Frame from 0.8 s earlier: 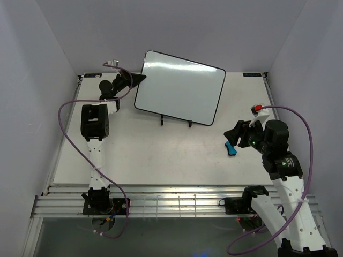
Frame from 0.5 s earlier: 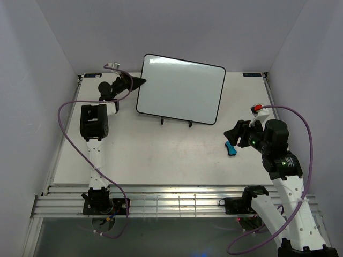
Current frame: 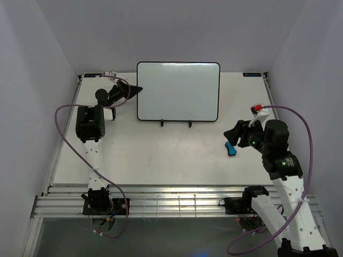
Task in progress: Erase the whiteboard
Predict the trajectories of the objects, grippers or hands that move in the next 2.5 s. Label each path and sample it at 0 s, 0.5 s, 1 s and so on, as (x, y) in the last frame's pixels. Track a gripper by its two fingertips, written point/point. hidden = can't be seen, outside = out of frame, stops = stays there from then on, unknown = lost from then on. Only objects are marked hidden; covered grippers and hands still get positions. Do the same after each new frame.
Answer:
robot's left gripper: (141, 88)/(141, 89) (139, 90)/(142, 93) (129, 87)/(137, 90) (92, 73)/(107, 63) (84, 112)/(105, 108) (90, 132)/(110, 130)
robot's right gripper: (225, 132)/(235, 130) (225, 132)/(235, 130) (223, 131)/(238, 128) (235, 124)/(254, 125) (243, 127)/(263, 127) (241, 130)/(261, 130)

